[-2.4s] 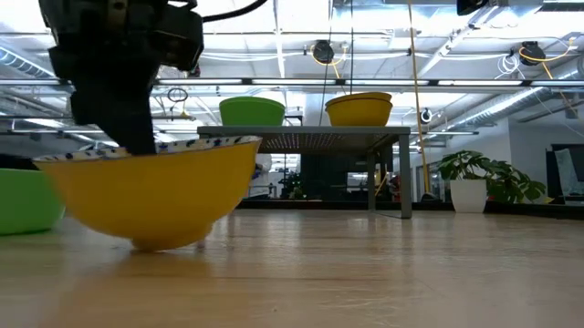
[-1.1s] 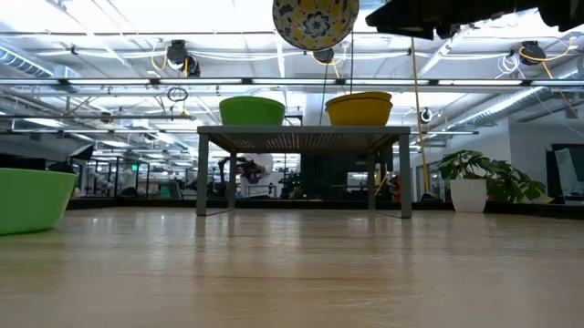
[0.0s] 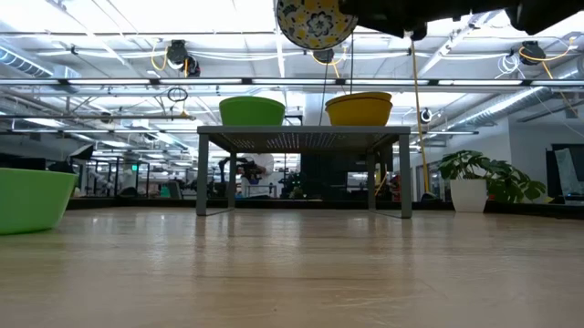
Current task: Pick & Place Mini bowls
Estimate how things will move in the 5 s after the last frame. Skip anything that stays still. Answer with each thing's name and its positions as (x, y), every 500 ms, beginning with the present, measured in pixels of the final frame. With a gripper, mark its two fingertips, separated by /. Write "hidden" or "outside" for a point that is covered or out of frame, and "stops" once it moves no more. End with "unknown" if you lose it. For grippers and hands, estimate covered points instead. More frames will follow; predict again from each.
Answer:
yellow bowl with floral interior: (317, 12) (324, 14) (331, 16) (339, 18) (352, 59) (362, 77) (363, 92) (359, 100) (361, 102) (357, 80) (353, 58)
robot's right gripper: (343, 12)/(354, 22) (346, 22)/(347, 22) (332, 17)/(332, 17) (349, 30)/(349, 30) (363, 67)/(363, 67) (374, 85)/(374, 85) (373, 96)/(373, 96) (369, 104)/(369, 104) (372, 105)/(373, 105) (371, 97)/(371, 98) (358, 48)/(359, 48)

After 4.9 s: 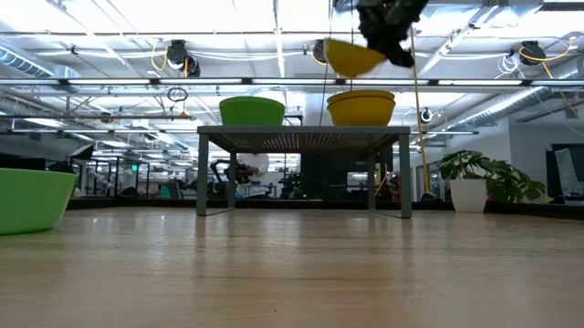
yellow bowl with floral interior: (353, 58) hidden (357, 36) (361, 62) (364, 88) (362, 99) stops
robot's left gripper: outside outside (292, 1)/outside (291, 2)/outside (291, 3)/outside (291, 3)/outside (291, 2)/outside (292, 31)/(304, 8) (92, 103)/(94, 89) outside outside
robot's right gripper: (365, 67)/(365, 67) outside (358, 22)/(358, 22) (371, 79)/(371, 79) (375, 102)/(375, 102) (372, 102)/(374, 104) (369, 90)/(375, 97) (374, 23)/(373, 40) outside outside outside

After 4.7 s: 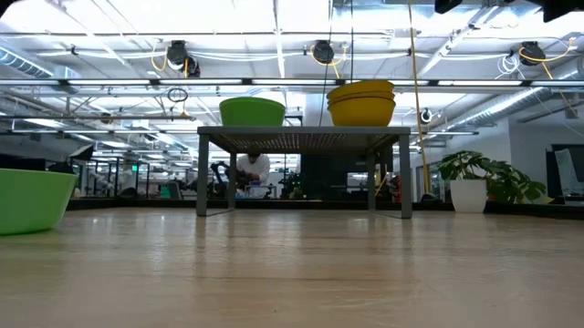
green plastic bowl: (15, 200) (15, 200) (15, 200) (15, 200) (15, 200) (17, 201) (34, 199) (115, 106) (202, 28) (245, 65) (258, 87)
robot's left gripper: outside outside outside outside outside outside outside (84, 100)/(84, 99) (180, 15)/(181, 15) (217, 59)/(217, 59) (239, 94)/(239, 94)

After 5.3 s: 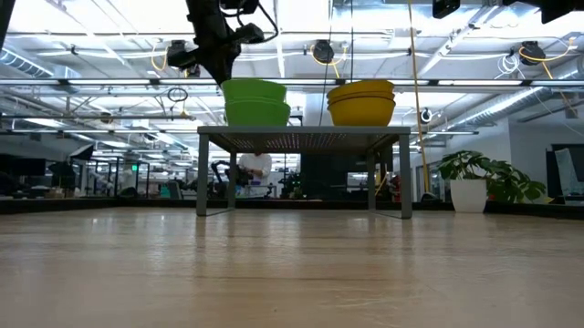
green plastic bowl: (254, 94) (251, 101) (256, 104) stops
robot's left gripper: (230, 93)/(230, 93) (227, 96)/(231, 95) (232, 72)/(236, 68) outside outside (102, 20)/(93, 14) (100, 26)/(90, 20) stops
robot's right gripper: outside outside outside outside outside (463, 52)/(448, 66) stops

